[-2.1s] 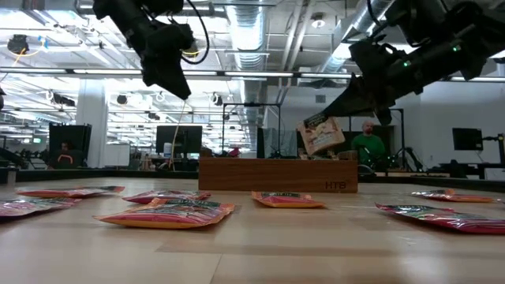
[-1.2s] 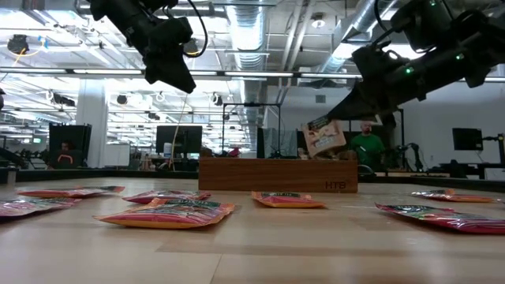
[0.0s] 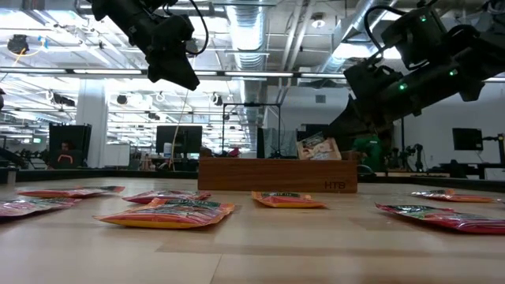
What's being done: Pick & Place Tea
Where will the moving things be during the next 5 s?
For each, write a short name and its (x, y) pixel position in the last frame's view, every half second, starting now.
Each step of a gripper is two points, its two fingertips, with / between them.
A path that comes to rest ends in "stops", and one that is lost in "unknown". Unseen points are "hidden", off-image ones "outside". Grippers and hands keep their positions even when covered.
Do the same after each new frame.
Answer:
beige tea packet: (320, 151) (320, 151) (319, 152) (317, 150) (315, 151) (317, 156) (318, 162) stops
robot's left gripper: (196, 89)/(199, 85) (196, 89)/(199, 85) (196, 88)/(199, 85) (196, 89)/(199, 85) (196, 89)/(199, 85) (197, 88)/(199, 85) (218, 79)/(220, 75) (245, 102)/(248, 101) (251, 116)/(255, 116) (228, 143)/(232, 144) (235, 141)/(238, 142)
robot's right gripper: (323, 136)/(323, 136) (323, 136)/(323, 136) (322, 137)/(322, 137) (318, 132)/(318, 132) (318, 132)/(318, 133) (320, 124)/(323, 127) (333, 85)/(333, 86) (354, 66)/(354, 66) (369, 66)/(369, 66) (380, 64)/(380, 64) (380, 64)/(380, 65)

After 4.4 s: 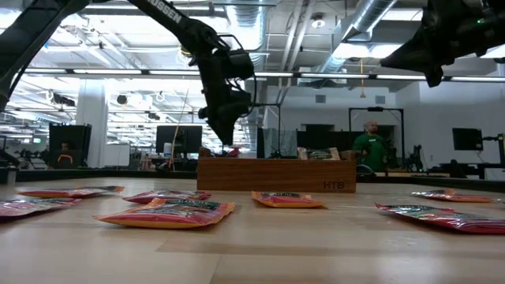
robot's left gripper: (226, 144)/(230, 145) (234, 141)/(238, 142) (238, 142)/(242, 141) (233, 159)/(239, 158) (227, 162)/(235, 161) (226, 170)/(235, 170) (226, 171)/(235, 170) (222, 182)/(231, 181) (222, 182)/(232, 181) (226, 180)/(229, 179) (228, 157)/(228, 157)

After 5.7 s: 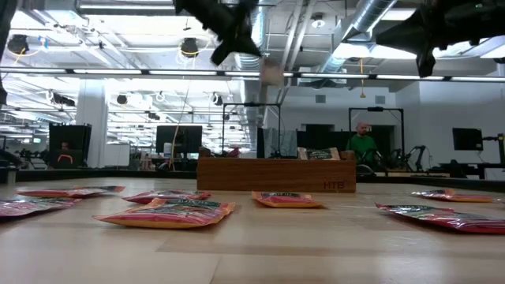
beige tea packet: (271, 73) (316, 10) (335, 24) (343, 26) (340, 26) (336, 31) (331, 41) (330, 41) (331, 37) stops
robot's left gripper: (263, 54)/(263, 54) outside (316, 11)/(316, 11) (323, 12)/(323, 12) (323, 11)/(323, 11) (320, 21)/(320, 21) stops
robot's right gripper: (374, 41)/(374, 42) (364, 19)/(364, 30) (363, 17)/(362, 33) (363, 15)/(362, 32) (353, 14)/(351, 32) outside/(350, 20) (352, 8)/(349, 27) (351, 28)/(350, 43) (353, 19)/(349, 38) stops

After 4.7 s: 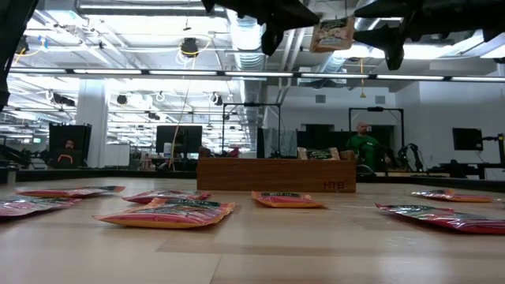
beige tea packet: (332, 35) (332, 34) (332, 37) (334, 36) (334, 37) (334, 37) (334, 40) (329, 72) (322, 109) (322, 131) (322, 142)
robot's left gripper: (318, 21)/(318, 21) (318, 22)/(318, 22) (318, 21)/(318, 21) (320, 18)/(320, 18) (319, 18)/(319, 18) (319, 20)/(319, 20) (316, 29)/(318, 22) (256, 78)/(261, 72) (241, 109)/(245, 103) (220, 91)/(223, 84) (213, 75)/(216, 66)
robot's right gripper: (353, 16)/(349, 36) (354, 16)/(350, 35) (353, 16)/(350, 36) (346, 22)/(343, 40) (345, 24)/(344, 33) (344, 28)/(344, 28) (344, 29)/(344, 29) (340, 56)/(340, 56) (326, 93)/(326, 93) (325, 112)/(325, 112) (326, 118)/(326, 118)

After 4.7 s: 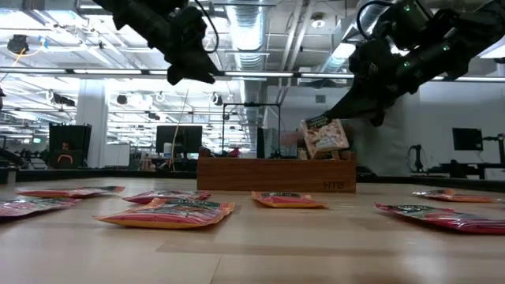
beige tea packet: (324, 136) (321, 145) (319, 152) (320, 154) (321, 155) (321, 159) (321, 162) stops
robot's right gripper: (328, 117)/(328, 117) (323, 126)/(323, 126) (322, 137)/(322, 137) (324, 139)/(324, 139) (324, 134)/(326, 137) (318, 123)/(318, 123) (321, 144)/(321, 144) (323, 119)/(323, 119) (412, 110)/(412, 110) (438, 124)/(435, 128) (454, 151)/(445, 154)

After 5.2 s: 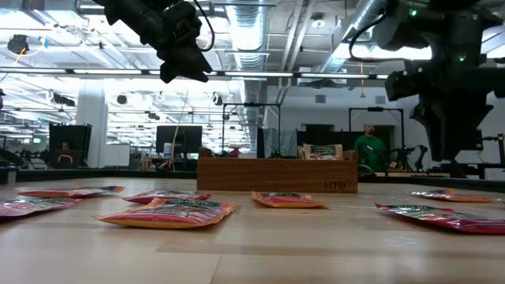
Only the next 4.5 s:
red and orange tea packet: (454, 196) (454, 196) (454, 195) (454, 195) (450, 186) (426, 146) (369, 114) (297, 99) (272, 118) hidden
robot's left gripper: (209, 80)/(211, 72) (203, 85)/(206, 77) (200, 88)/(203, 80) (200, 88)/(202, 80) (200, 88)/(202, 80) (200, 88)/(203, 80) (200, 87)/(202, 80) (193, 94)/(195, 87) (190, 95)/(192, 89) (187, 97)/(188, 91)
robot's right gripper: (448, 161)/(438, 162) (440, 185)/(431, 184) (442, 196)/(433, 193) (442, 198)/(437, 197) (440, 178)/(440, 178) (435, 130)/(435, 130) (360, 80)/(360, 80) (292, 71)/(292, 71) (265, 93)/(265, 93) (268, 115)/(268, 115)

